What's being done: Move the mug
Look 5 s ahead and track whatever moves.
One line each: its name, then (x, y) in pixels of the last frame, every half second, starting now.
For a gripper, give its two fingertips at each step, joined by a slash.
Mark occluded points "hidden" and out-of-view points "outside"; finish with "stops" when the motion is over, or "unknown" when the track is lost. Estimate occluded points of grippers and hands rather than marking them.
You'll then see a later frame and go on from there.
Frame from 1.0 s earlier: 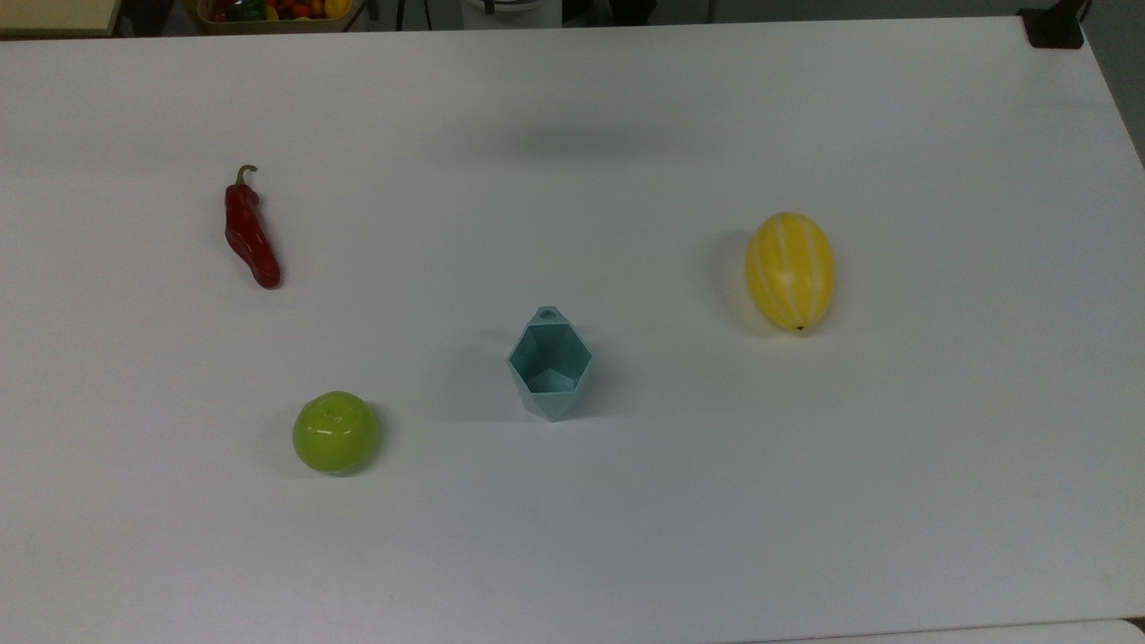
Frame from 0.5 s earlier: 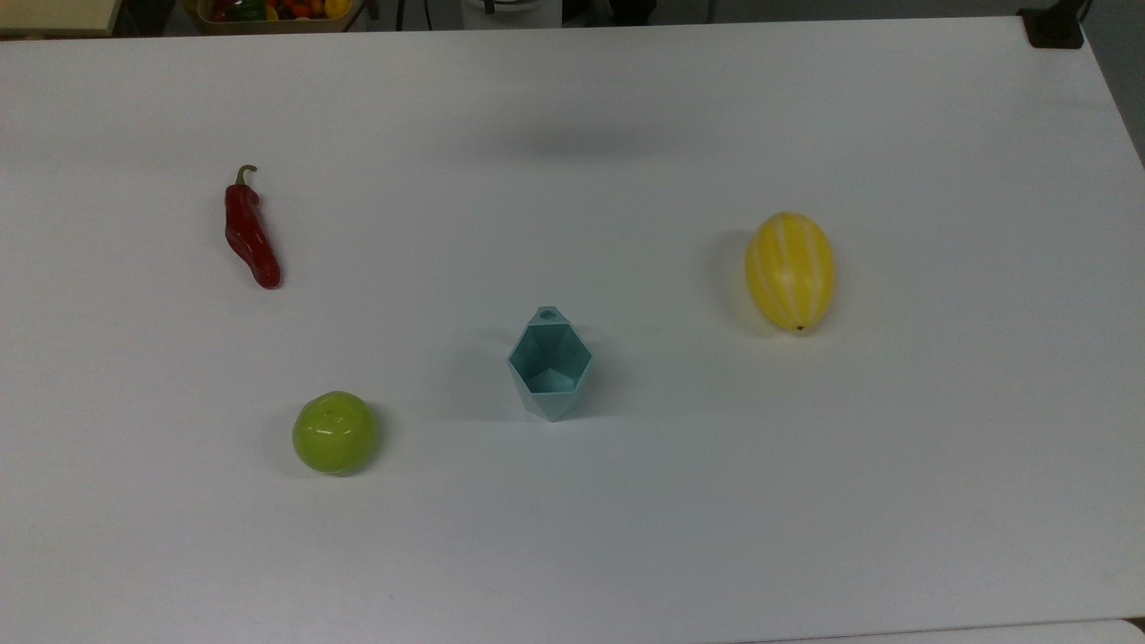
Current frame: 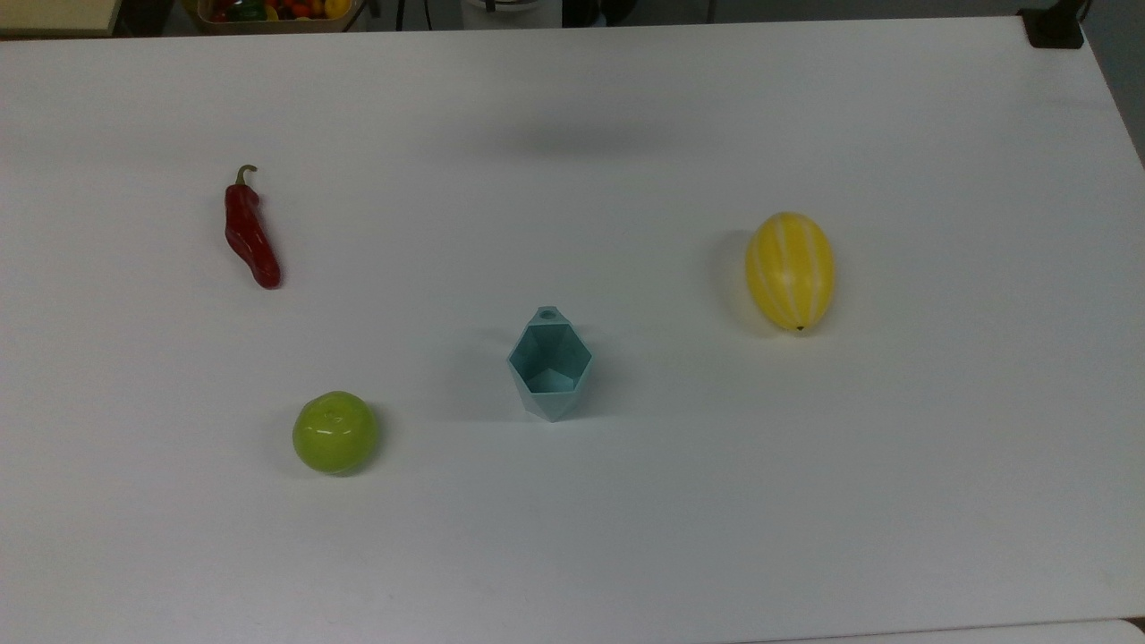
gripper: (381, 15)/(484, 9) (389, 28)/(490, 22) (450, 108)/(547, 106) (493, 208)/(584, 208) (500, 263)/(586, 264) (509, 300)/(581, 300) (519, 321)/(579, 321) (534, 332)/(575, 331) (536, 338)/(572, 337) (543, 340)/(563, 339) (535, 336)/(556, 336)

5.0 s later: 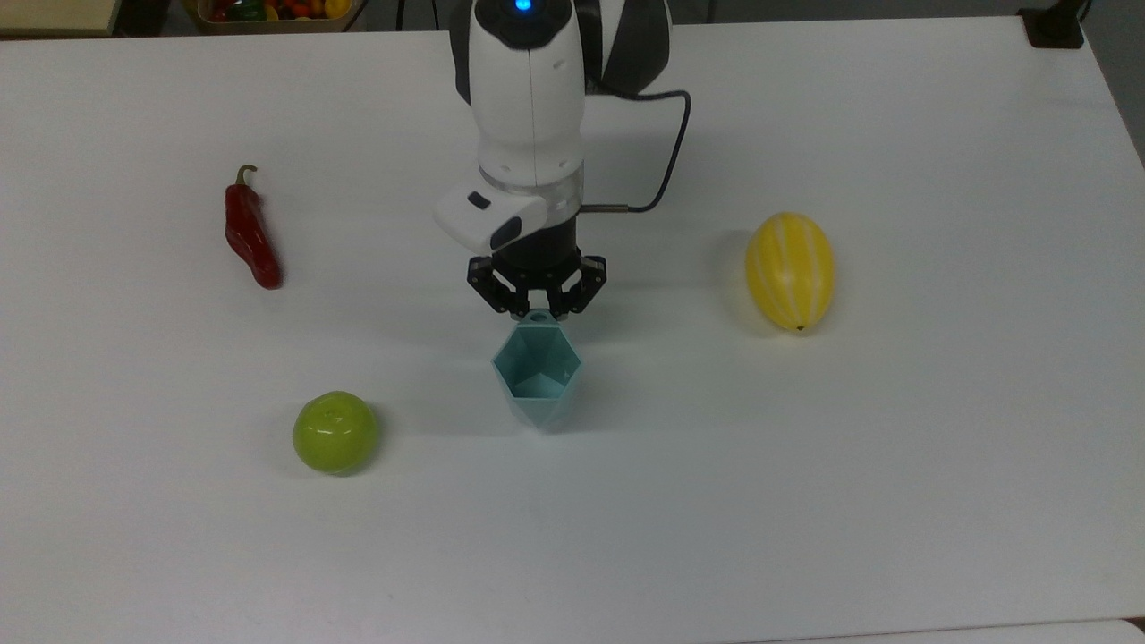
teal hexagonal mug: (537, 368) (501, 279) (484, 149) (480, 116) (485, 150) (488, 168) stops
gripper: (534, 334)/(554, 334) (502, 241)/(525, 242) (479, 109)/(504, 109) (473, 80)/(494, 80) (478, 122)/(497, 121) (480, 139)/(499, 138) (478, 139)/(496, 138) (472, 139)/(503, 137) (451, 131)/(523, 127) (434, 58)/(519, 61) outside

